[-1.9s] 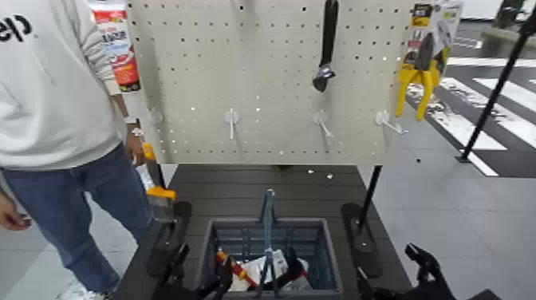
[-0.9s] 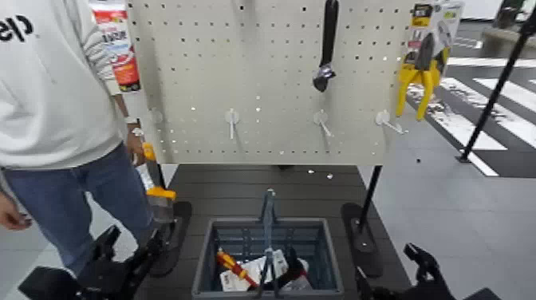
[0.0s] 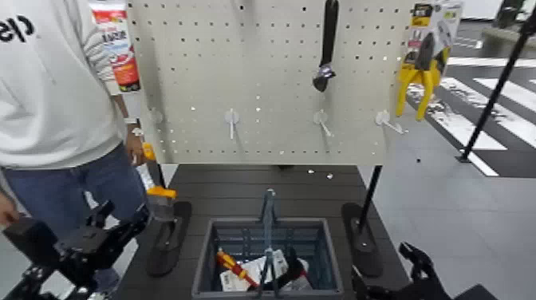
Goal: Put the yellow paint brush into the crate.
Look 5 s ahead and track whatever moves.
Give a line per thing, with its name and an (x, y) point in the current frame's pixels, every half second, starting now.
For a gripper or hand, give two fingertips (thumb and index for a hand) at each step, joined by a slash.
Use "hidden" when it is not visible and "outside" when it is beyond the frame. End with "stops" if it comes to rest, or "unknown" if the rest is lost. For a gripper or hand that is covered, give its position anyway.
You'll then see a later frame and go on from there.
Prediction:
yellow paint brush: (157, 186) (157, 186) (157, 186) (157, 186) (157, 186) (157, 186) (163, 185) (163, 184) (162, 183) (162, 176) (160, 165)
robot's left gripper: (113, 207)/(145, 211) (112, 197)/(140, 203) (125, 188)/(150, 198) (140, 181)/(162, 193) (154, 175)/(174, 188) (162, 172)/(178, 183) (173, 176)/(175, 177) (174, 176)/(174, 176) (173, 174)/(174, 175) (172, 168)/(173, 168) (172, 157)/(172, 158)
robot's right gripper: (356, 275)/(403, 251) (353, 274)/(400, 250) (350, 273)/(396, 248) (347, 272)/(393, 247) (345, 272)/(391, 247) (344, 272)/(390, 247) (345, 272)/(390, 247) (345, 272)/(390, 247) (345, 272)/(391, 247) stops

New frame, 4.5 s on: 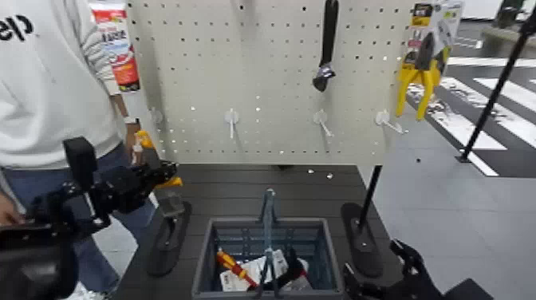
yellow paint brush: (162, 176) (160, 165) (187, 165) (220, 174) (237, 193) (250, 209) (245, 207) (241, 210) (240, 219) (244, 236) (255, 265)
hand on the left: (23, 219)/(24, 227) (17, 215)/(18, 225) (15, 217)/(18, 225) (8, 220)/(12, 225) (3, 222)/(6, 228) (13, 217)/(18, 223) (39, 210)/(43, 218) (75, 182)/(77, 192) (79, 182)/(81, 192) (50, 205)/(54, 214) (24, 223)/(29, 229)
hand on the right: (131, 158)/(137, 166) (130, 155)/(135, 164) (125, 157)/(128, 165) (113, 156)/(117, 164) (111, 159)/(116, 168) (115, 155)/(120, 163) outside outside outside outside (129, 142)/(134, 150)
robot's left gripper: (172, 168)/(173, 168) (172, 157)/(172, 158) (198, 151)/(199, 152) (231, 167)/(232, 167) (250, 185)/(250, 185) (261, 205)/(262, 205) (258, 206)/(258, 207) (249, 203)/(249, 204) (249, 213)/(250, 213) (250, 223)/(251, 224) (242, 229)/(256, 239)

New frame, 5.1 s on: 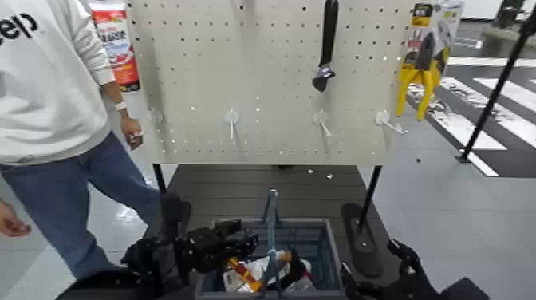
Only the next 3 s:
hand on the left: (25, 225)/(30, 231) (33, 220)/(38, 228) (111, 189)/(114, 199) outside outside outside outside
hand on the right: (128, 142)/(132, 150) (131, 138)/(135, 146) outside outside outside outside (452, 137)/(450, 146)
robot's left gripper: (240, 228)/(256, 241) (230, 226)/(253, 246) (227, 222)/(253, 244) (204, 222)/(241, 243) (194, 241)/(239, 256) (188, 252)/(236, 268) (187, 252)/(236, 268)
robot's right gripper: (345, 272)/(391, 247) (345, 272)/(392, 247) (347, 272)/(394, 247) (352, 273)/(399, 249) (356, 275)/(404, 251) stops

